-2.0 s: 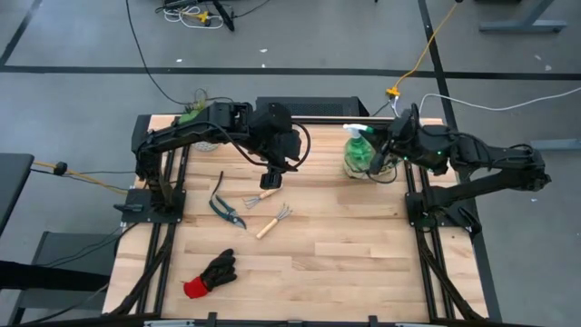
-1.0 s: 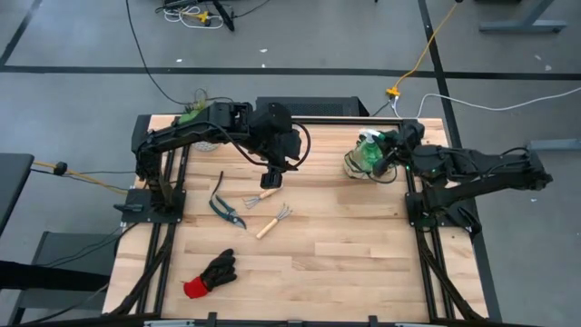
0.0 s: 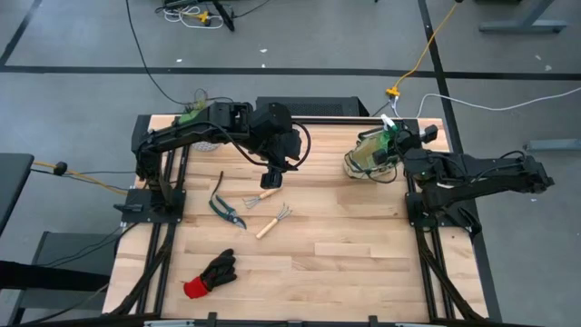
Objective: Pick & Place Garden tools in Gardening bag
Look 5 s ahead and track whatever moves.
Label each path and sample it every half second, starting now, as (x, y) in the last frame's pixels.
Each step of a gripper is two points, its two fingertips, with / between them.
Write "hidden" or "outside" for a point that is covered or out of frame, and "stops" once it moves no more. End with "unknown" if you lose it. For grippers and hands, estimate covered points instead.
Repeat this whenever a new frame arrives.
green spray bottle: (382, 144) (389, 137) (389, 137) (386, 142) (383, 144) (383, 144) (377, 154) stops
robot's right gripper: (388, 124)/(391, 122) (395, 113)/(398, 112) (395, 116)/(398, 116) (390, 123)/(393, 122) (386, 125)/(389, 124) (386, 125)/(389, 124) (384, 126)/(392, 123) (381, 124)/(396, 121) (394, 113)/(407, 111) (400, 104)/(413, 101) (387, 112)/(398, 104)

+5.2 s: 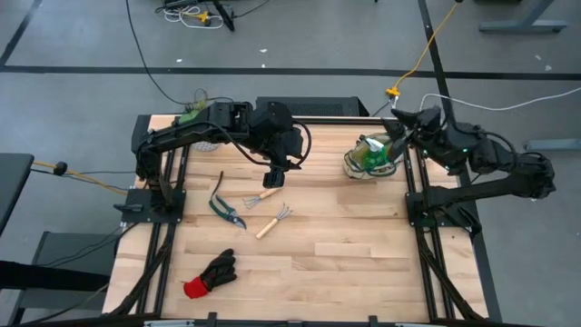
green spray bottle: (374, 156) (371, 157) (371, 157) (372, 157) (372, 157) (372, 157) (375, 155) (380, 150) stops
robot's right gripper: (380, 120)/(390, 111) (370, 130)/(378, 122) (371, 142)/(380, 135) (373, 150)/(381, 143) (373, 155)/(381, 147) (376, 153)/(379, 150) (380, 151)/(381, 149) (385, 142)/(387, 139) (391, 143)/(391, 140) stops

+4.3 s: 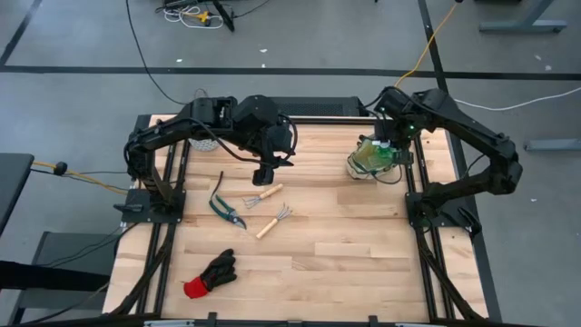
robot's left gripper: (294, 155)/(293, 165) (294, 155)/(293, 165) (294, 155)/(292, 165) (294, 155)/(292, 165) (294, 155)/(293, 165) (294, 155)/(293, 165) (294, 155)/(292, 165) (294, 155)/(292, 165) (291, 149)/(290, 159) (288, 141)/(287, 152) (286, 140)/(286, 151)
robot's right gripper: (392, 144)/(392, 141) (389, 144)/(388, 141) (394, 143)/(394, 140) (397, 149)/(397, 146) (403, 153)/(403, 150) (405, 152)/(406, 146) (402, 153)/(406, 141) (397, 153)/(401, 144) (391, 148)/(392, 147) (380, 149)/(380, 149) (375, 154)/(375, 154)

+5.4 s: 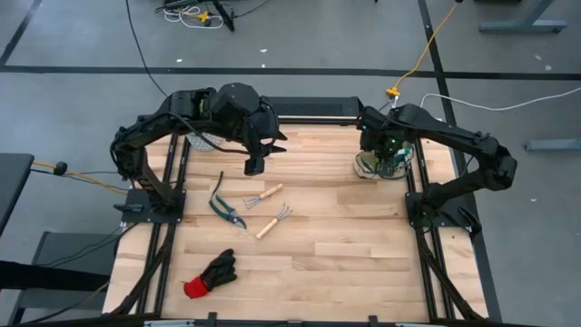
robot's left gripper: (286, 140)/(286, 151) (286, 140)/(285, 150) (285, 138)/(284, 149) (285, 138)/(285, 149) (285, 138)/(285, 149) (285, 138)/(285, 149) (282, 127)/(283, 137) (281, 123)/(282, 134) stops
robot's right gripper: (380, 156)/(380, 156) (377, 156)/(377, 156) (377, 157)/(377, 157) (378, 158)/(378, 158) (378, 158)/(378, 158) (378, 158)/(378, 157) (379, 157)/(380, 155) (382, 158)/(382, 152) (389, 160)/(389, 150) (389, 162)/(389, 151) (397, 157)/(396, 147)

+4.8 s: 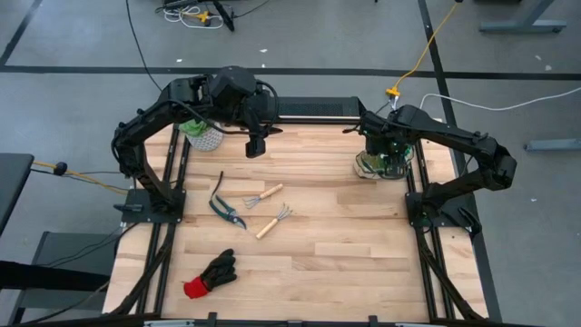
green spray bottle: (388, 160) (388, 160) (388, 159) (389, 158) (390, 156) (394, 151) (394, 145) stops
beige gardening bag with green trim: (382, 157) (382, 157) (383, 157) (383, 156) (384, 155) (384, 151) (384, 145) stops
robot's right gripper: (392, 160)/(392, 150) (397, 159)/(396, 148) (396, 156)/(396, 150) (399, 155)/(399, 152) (405, 148)/(405, 145) (410, 145)/(411, 143) (407, 140)/(407, 137) (411, 138)/(412, 135) (408, 140)/(411, 132) (404, 139)/(409, 129) (388, 133)/(392, 127)

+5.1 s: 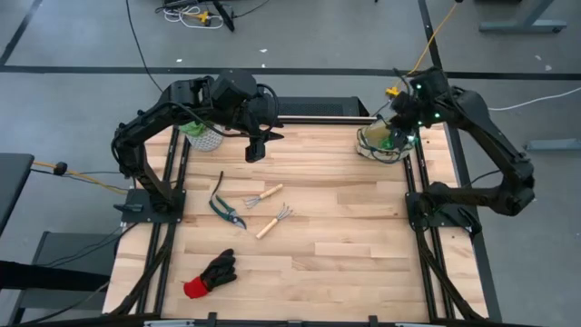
robot's right gripper: (386, 128)/(389, 122) (374, 113)/(375, 111) (354, 114)/(354, 113) (335, 140)/(335, 140) (331, 161)/(331, 161) (339, 175)/(339, 175) (348, 184)/(348, 184) (352, 189)/(352, 189) (355, 195)/(355, 195) (359, 192)/(359, 192) (364, 192)/(364, 192)

